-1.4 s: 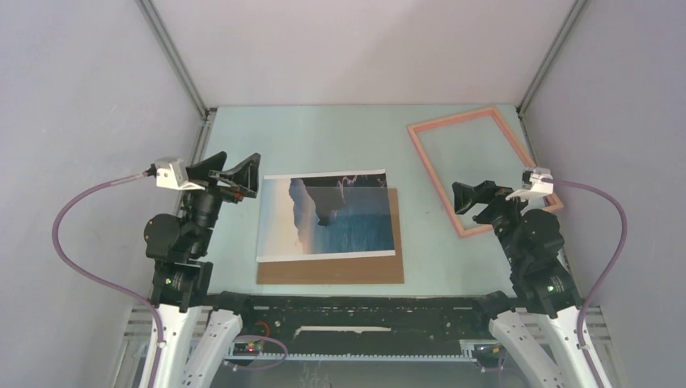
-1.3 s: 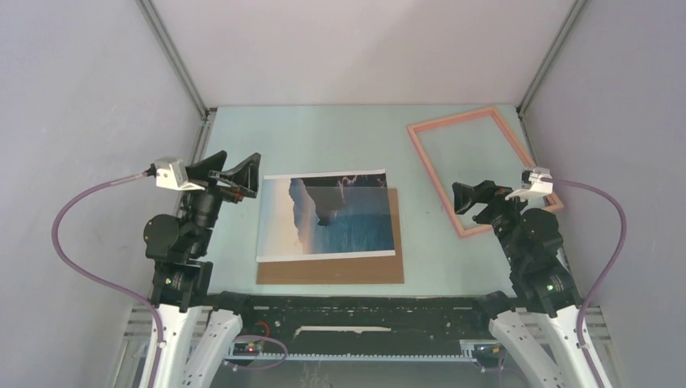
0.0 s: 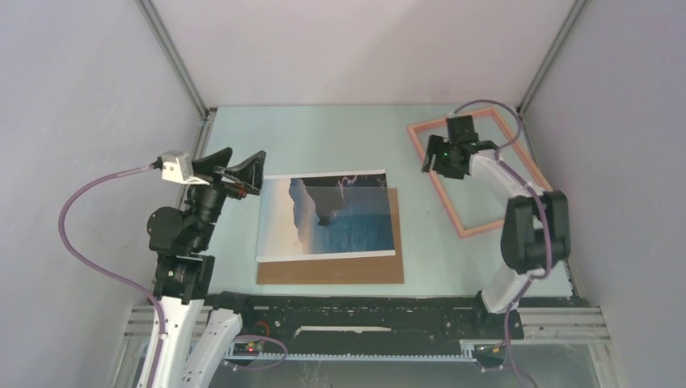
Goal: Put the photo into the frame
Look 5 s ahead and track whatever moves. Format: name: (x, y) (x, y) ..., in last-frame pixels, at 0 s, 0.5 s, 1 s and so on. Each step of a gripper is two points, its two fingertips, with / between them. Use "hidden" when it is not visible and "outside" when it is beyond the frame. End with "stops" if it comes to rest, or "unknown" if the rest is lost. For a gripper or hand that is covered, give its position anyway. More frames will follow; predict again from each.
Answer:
pink wooden picture frame: (481, 168) (481, 168) (481, 168) (481, 168) (477, 180) (470, 192) stops
robot's left gripper: (232, 146)/(262, 148) (277, 168)/(303, 164) (306, 211)/(330, 204) (323, 217)/(347, 212) (313, 225)/(335, 221) (311, 226)/(333, 222) (311, 224)/(334, 221) (311, 228)/(333, 224) (314, 228)/(338, 222) stops
robot's right gripper: (422, 171)/(443, 176) (389, 186)/(404, 192) (418, 189)/(437, 194) (445, 201)/(458, 203) (436, 208)/(441, 208) (416, 216)/(420, 216) (416, 224)/(423, 224) (394, 213)/(413, 213) (386, 227)/(401, 231) (387, 223)/(400, 228) (385, 220)/(396, 226)

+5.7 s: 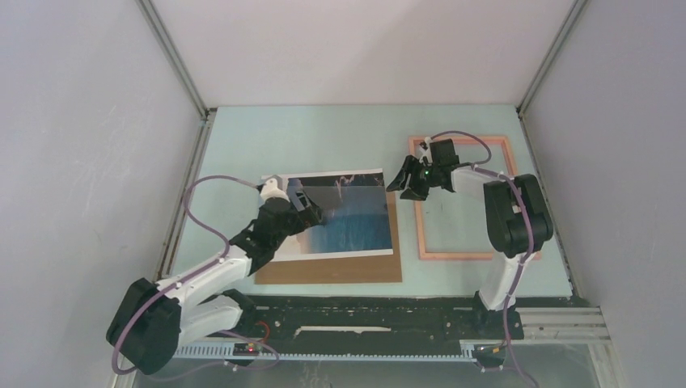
robot's left gripper: (297, 217)/(321, 208) (297, 226)/(321, 216) (301, 225)/(324, 215) (303, 222)/(325, 213) (302, 220)/(325, 212) (331, 224)/(356, 233) (325, 226)/(353, 237) (246, 205)/(267, 187) (245, 231)/(265, 211) (252, 231)/(269, 210) (254, 224)/(270, 203)
robot's right gripper: (388, 189)/(400, 196) (386, 191)/(396, 198) (384, 187)/(393, 193) (385, 191)/(389, 196) (385, 191)/(385, 191) (384, 190)/(384, 190) (385, 189)/(385, 189) (384, 187)/(384, 187) (383, 189)/(383, 189) (383, 189)/(383, 189) (378, 192)/(380, 194)

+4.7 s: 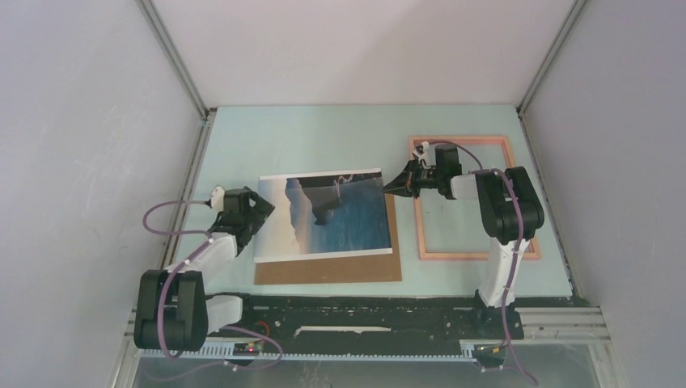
robot's left gripper: (253, 228)/(269, 207) (255, 223)/(270, 202) (263, 220)/(282, 203) (272, 219)/(294, 205) (235, 234)/(251, 210) (242, 236)/(256, 212) (245, 233)/(259, 209) (256, 231)/(270, 207) (260, 231)/(275, 208) (248, 249)/(268, 228) (251, 259)/(273, 239)
robot's right gripper: (382, 190)/(382, 190) (377, 194)/(379, 196) (378, 197)/(378, 197) (385, 191)/(385, 191) (382, 193)/(393, 201) (385, 196)/(397, 205) (386, 197)/(398, 205) (388, 199)/(400, 207) stops

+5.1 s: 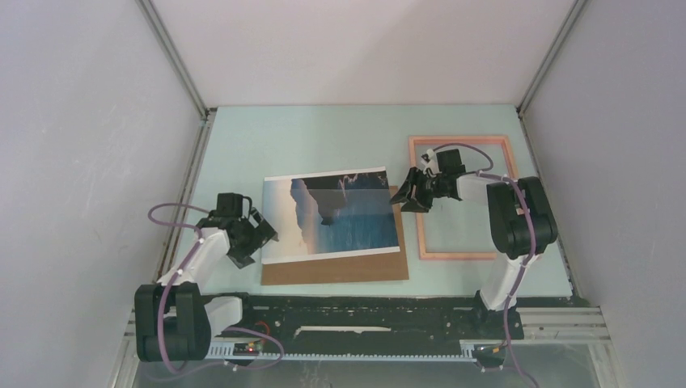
robot's left gripper: (254, 260)/(275, 240) (258, 255)/(279, 234) (254, 249)/(276, 229) (249, 258)/(271, 239) (266, 267)/(289, 247) (250, 265)/(271, 243) (265, 262)/(287, 241) (255, 268)/(274, 245) (261, 266)/(282, 243) (271, 246)/(295, 229) (275, 243)/(298, 227)

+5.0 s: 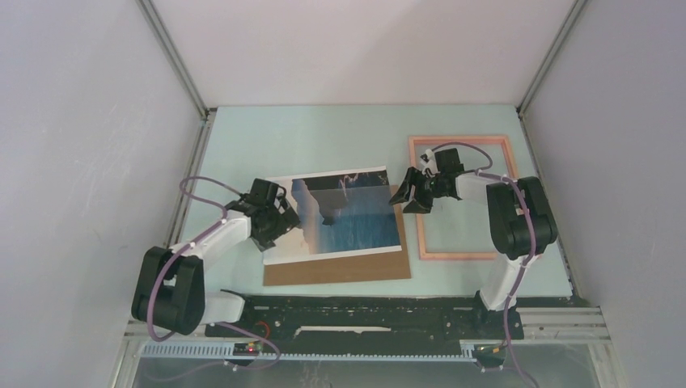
clear plastic sheet: (333, 235) (333, 235) (333, 232) (333, 230) (333, 218) (335, 205) (336, 198) (336, 189) (334, 180) (335, 171) (338, 163)
robot's left gripper: (275, 243)/(298, 227) (281, 236)/(303, 219) (283, 234)/(305, 217) (279, 233)/(302, 218) (288, 168)/(313, 167) (329, 132)/(339, 149) (341, 147)/(343, 159) (338, 149)/(338, 149) (317, 119)/(317, 119) (309, 99)/(309, 99) (307, 97)/(307, 97)
robot's right gripper: (391, 202)/(403, 210) (390, 200)/(402, 208) (391, 197)/(397, 202) (391, 200)/(391, 200) (387, 183)/(387, 183) (388, 171)/(388, 171) (389, 161)/(389, 161) (394, 155)/(399, 147) (427, 153)/(441, 168) (390, 165)/(397, 171) (392, 157)/(392, 160)

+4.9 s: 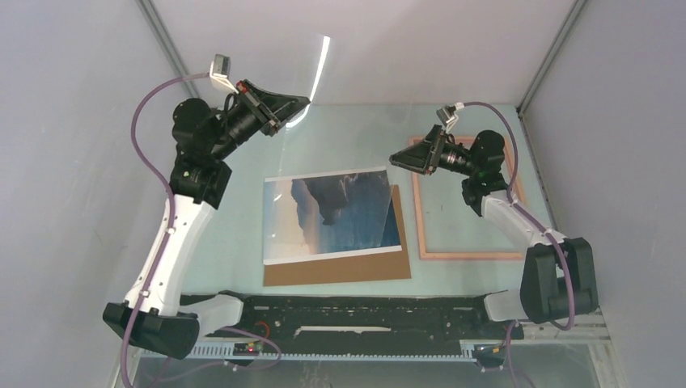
clear plastic sheet: (337, 164) (342, 160) (345, 156) (346, 156) (345, 157) (352, 159) (392, 172) (431, 184) (467, 196) stops
robot's left gripper: (307, 97)/(307, 97) (306, 104)/(306, 104) (292, 108)/(292, 108) (291, 110)/(291, 110) (292, 116)/(292, 116) (294, 120)/(294, 120) (298, 163)/(305, 144) (287, 193)/(304, 180) (301, 206)/(321, 199) (306, 208)/(326, 202) (308, 209)/(328, 203)
robot's right gripper: (390, 157)/(392, 161) (399, 154)/(396, 157) (404, 155)/(400, 158) (405, 148)/(403, 150) (406, 145)/(406, 145) (406, 144)/(406, 144) (420, 145)/(420, 145) (459, 164)/(459, 164) (479, 175)/(479, 175) (495, 165)/(495, 165) (504, 165)/(504, 165)

